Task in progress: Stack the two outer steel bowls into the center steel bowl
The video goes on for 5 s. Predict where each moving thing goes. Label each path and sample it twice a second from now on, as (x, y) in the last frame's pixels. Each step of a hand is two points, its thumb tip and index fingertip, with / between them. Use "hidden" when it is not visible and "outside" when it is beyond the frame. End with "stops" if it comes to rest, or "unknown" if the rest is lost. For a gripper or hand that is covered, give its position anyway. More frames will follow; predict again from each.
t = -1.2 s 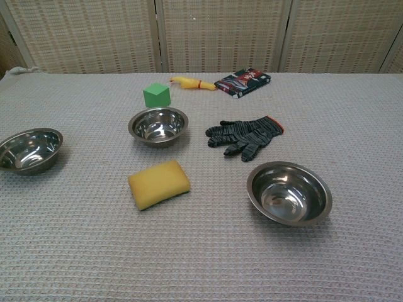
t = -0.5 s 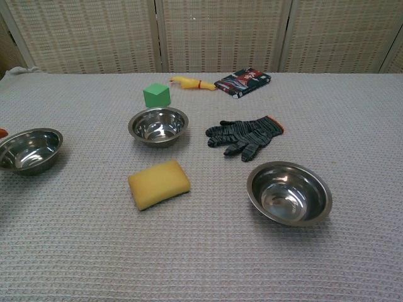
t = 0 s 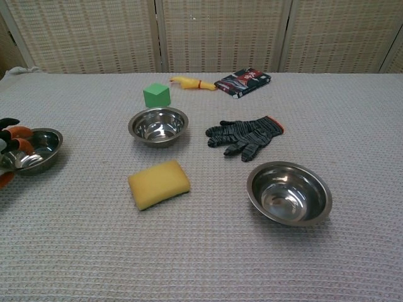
steel bowl: (28, 151) (55, 128) (131, 109) (160, 116) (162, 128) stops
steel bowl: (289, 194) (289, 194) (289, 194) (289, 194) (289, 194) (279, 188) (269, 183) (269, 183) (263, 155) (210, 113) (169, 117)
left robot hand: (13, 174)/(31, 153) (43, 154)/(44, 148) (117, 131)/(119, 125) (140, 129)/(151, 113) (91, 147)/(119, 110) (23, 165)/(50, 121) (0, 163)/(21, 118) (0, 156)/(11, 110) (0, 150)/(2, 104) outside outside
right robot hand: outside outside outside outside outside outside (343, 236)/(310, 197) (319, 216)/(299, 190) (278, 180)/(277, 174) (220, 134)/(219, 128) (170, 128)/(159, 103)

